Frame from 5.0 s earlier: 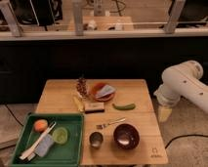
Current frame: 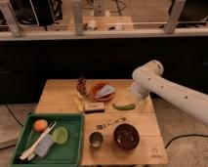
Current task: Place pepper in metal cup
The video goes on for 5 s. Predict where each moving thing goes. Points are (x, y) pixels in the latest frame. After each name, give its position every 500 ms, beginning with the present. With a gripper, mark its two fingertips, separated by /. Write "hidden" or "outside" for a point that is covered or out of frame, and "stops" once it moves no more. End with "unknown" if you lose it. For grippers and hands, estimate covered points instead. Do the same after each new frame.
robot's right gripper: (142, 112)/(128, 94) (141, 111)/(128, 94) (139, 111)/(127, 94) (138, 111)/(126, 95) (136, 112)/(125, 96) (134, 113)/(123, 97) (131, 115)/(121, 99) (129, 118)/(121, 101) (127, 117)/(119, 101) (128, 118)/(120, 102) (126, 117)/(120, 104)

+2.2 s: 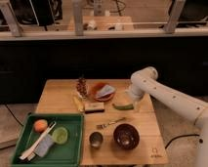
robot's right gripper: (136, 112)/(124, 96) (134, 114)/(123, 98) (130, 116)/(121, 99) (128, 118)/(120, 101) (127, 118)/(119, 102) (127, 118)/(119, 102) (126, 117)/(120, 104) (126, 116)/(120, 104) (124, 111)/(123, 108) stops

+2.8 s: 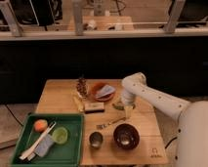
green pepper: (124, 107) (124, 107) (123, 107) (122, 107) (122, 107) (121, 107) (120, 107) (120, 108) (119, 108) stops
robot's right gripper: (126, 117)/(120, 104) (126, 116)/(120, 104) (125, 113)/(122, 107) (124, 110)/(124, 109) (124, 110)/(124, 109) (125, 108)/(125, 107) (126, 107)/(125, 106) (126, 106)/(125, 105) (124, 107)/(123, 106) (121, 109)/(121, 108) (120, 110)/(119, 109)

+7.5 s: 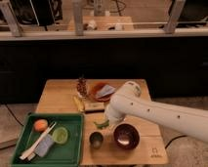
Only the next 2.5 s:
green pepper: (105, 124) (102, 127) (101, 129) (99, 131) (96, 134) (95, 137)
robot's right gripper: (108, 125)/(107, 124) (106, 129)/(105, 127) (104, 132)/(103, 130) (102, 132)/(101, 131) (99, 135)/(98, 134) (96, 139)/(95, 138)

